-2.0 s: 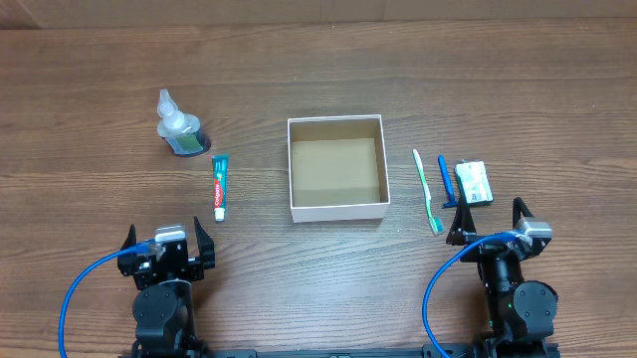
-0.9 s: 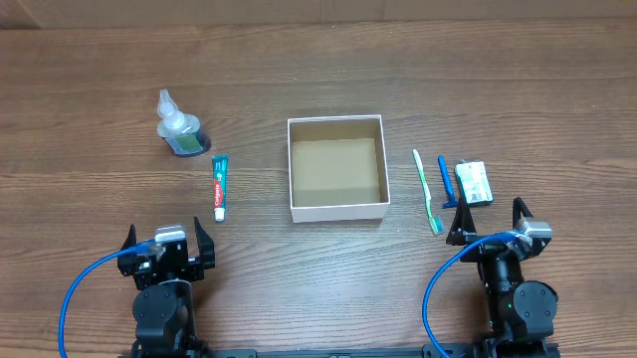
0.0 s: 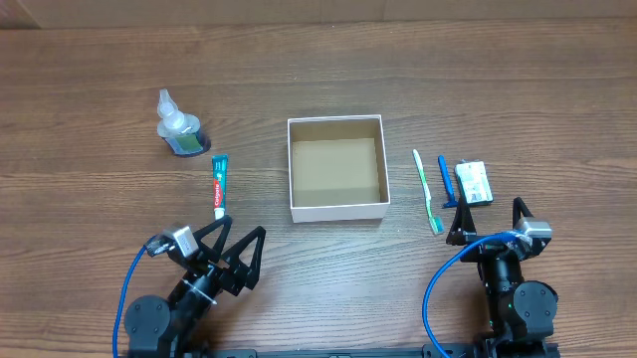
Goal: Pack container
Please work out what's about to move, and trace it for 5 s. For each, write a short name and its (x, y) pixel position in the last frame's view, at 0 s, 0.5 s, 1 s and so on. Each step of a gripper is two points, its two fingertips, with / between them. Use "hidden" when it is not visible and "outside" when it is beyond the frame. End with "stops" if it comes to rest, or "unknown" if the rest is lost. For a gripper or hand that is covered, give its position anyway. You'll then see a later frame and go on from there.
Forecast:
clear soap pump bottle: (181, 130) (181, 130) (181, 130) (181, 130) (184, 130) (188, 130) (192, 122) (224, 101) (298, 126) (320, 140) (313, 139)
left gripper: (228, 217)/(263, 229) (172, 217)/(226, 237) (149, 139)/(191, 154) (155, 121)/(195, 123) (162, 119)/(195, 120) (168, 117)/(195, 118) (173, 108)/(195, 108) (202, 91)/(224, 92) (285, 107)/(309, 112) (313, 117)/(336, 124) (305, 119)/(329, 128)

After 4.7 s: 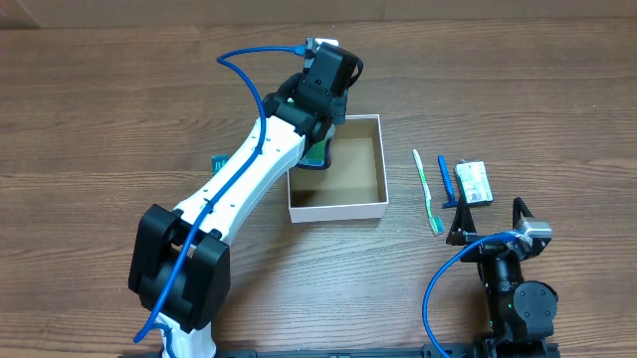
Colgate toothpaste tube: (219, 187) (219, 187) (219, 187) (219, 187) hidden hidden (219, 187) (222, 186) (223, 185) (269, 163) (319, 140)
left gripper: (309, 119)/(331, 126) (303, 119)/(328, 129) (297, 121)/(327, 134) (293, 125)/(329, 141) (253, 161)/(291, 174) (214, 196)/(253, 207) (202, 189)/(241, 192) (211, 186)/(241, 188) (216, 185)/(233, 186) (261, 173)/(277, 175) (308, 160)/(323, 163)

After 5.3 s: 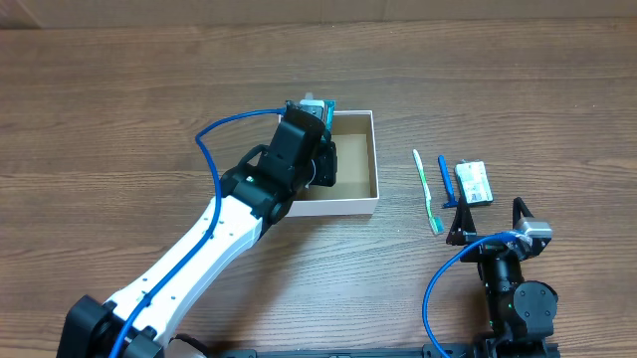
Colgate toothpaste tube: (321, 140) (330, 166) (344, 181) stops
left gripper: (311, 158)/(325, 162) (302, 163)/(322, 171) (242, 165)/(273, 168) (147, 167)/(182, 159) stops
right gripper: (462, 198)/(518, 198) (462, 198)/(518, 198) (462, 198)/(518, 198) (462, 198)/(517, 198) (456, 201)/(507, 198) (436, 206)/(474, 193) (461, 179)/(497, 181) (461, 175)/(498, 179) (456, 177)/(494, 179) (453, 178)/(490, 179) (455, 183)/(487, 185)

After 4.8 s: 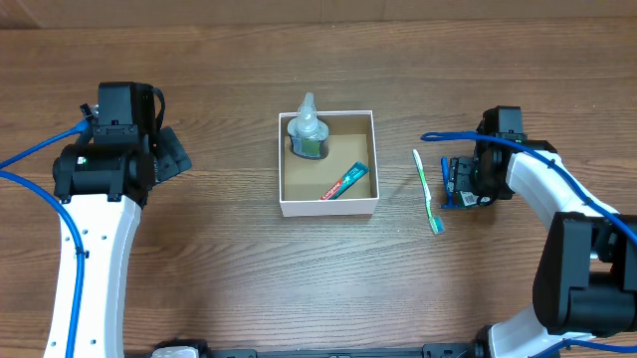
small white and green packet: (472, 185) (470, 192) (468, 160) (426, 158) (373, 164) (327, 170) (306, 178) stops
right gripper: (455, 180)/(488, 181) (455, 188)/(486, 190) (453, 153)/(484, 156) (411, 154)/(441, 154) (358, 163)/(389, 160) (313, 172)/(342, 166) (295, 176)/(330, 171) (427, 140)/(460, 144) (430, 184)/(458, 186) (432, 189)/(451, 189) (434, 185)/(451, 185)

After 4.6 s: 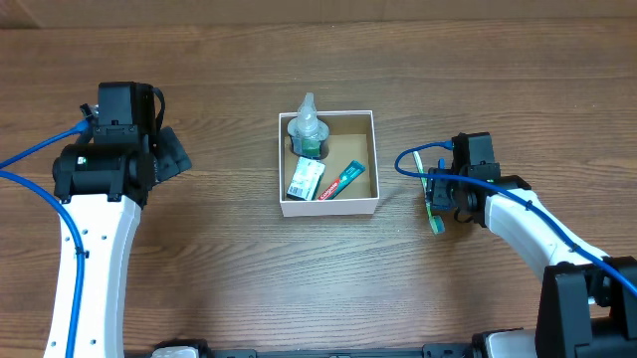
blue razor: (441, 185) (442, 186) (444, 186) (445, 187) (444, 184) (444, 149) hidden hidden (358, 176) stops
green toothbrush: (427, 192) (424, 193) (421, 193) (418, 194) (418, 194) (418, 194) (418, 194) (418, 194) (418, 194) (418, 194) (423, 175)
right gripper: (433, 190)/(450, 190) (434, 184)/(451, 184) (434, 177)/(453, 178) (435, 174)/(453, 175) (435, 181)/(451, 182) (426, 150)/(441, 150) (378, 158)/(394, 157) (329, 166)/(346, 163) (389, 175)/(412, 174) (411, 198)/(429, 197) (415, 178)/(432, 178)

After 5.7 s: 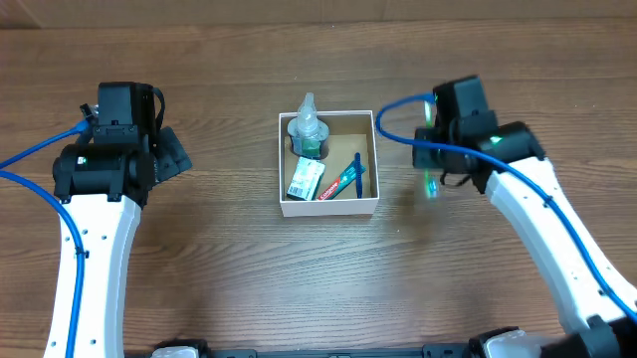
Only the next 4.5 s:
green toothbrush: (429, 149) (396, 151) (364, 154) (344, 158) (341, 164) stops
right gripper: (421, 151)/(436, 151) (388, 153)/(404, 152) (356, 154)/(372, 152) (364, 158)/(377, 168) (432, 164)/(438, 209) (493, 261)/(557, 261) (504, 246)/(572, 250) (479, 221)/(542, 218) (451, 200)/(508, 190) (449, 201)/(505, 196)

